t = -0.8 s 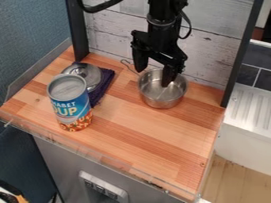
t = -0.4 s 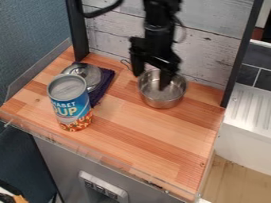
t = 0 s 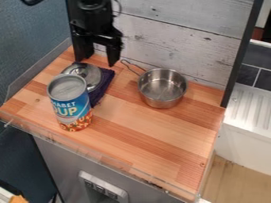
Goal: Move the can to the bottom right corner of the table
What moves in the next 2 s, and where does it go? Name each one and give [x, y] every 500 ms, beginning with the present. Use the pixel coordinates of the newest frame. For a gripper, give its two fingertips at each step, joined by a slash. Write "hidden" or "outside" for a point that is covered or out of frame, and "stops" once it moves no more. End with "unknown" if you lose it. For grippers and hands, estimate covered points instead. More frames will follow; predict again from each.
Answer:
alphabet soup can: [70, 102] [70, 102] [70, 102] [107, 121] [144, 139]
black robot gripper: [86, 58]/[111, 66] [30, 64]/[50, 72] [21, 82]/[39, 89] [55, 99]/[76, 110] [90, 116]/[113, 130]

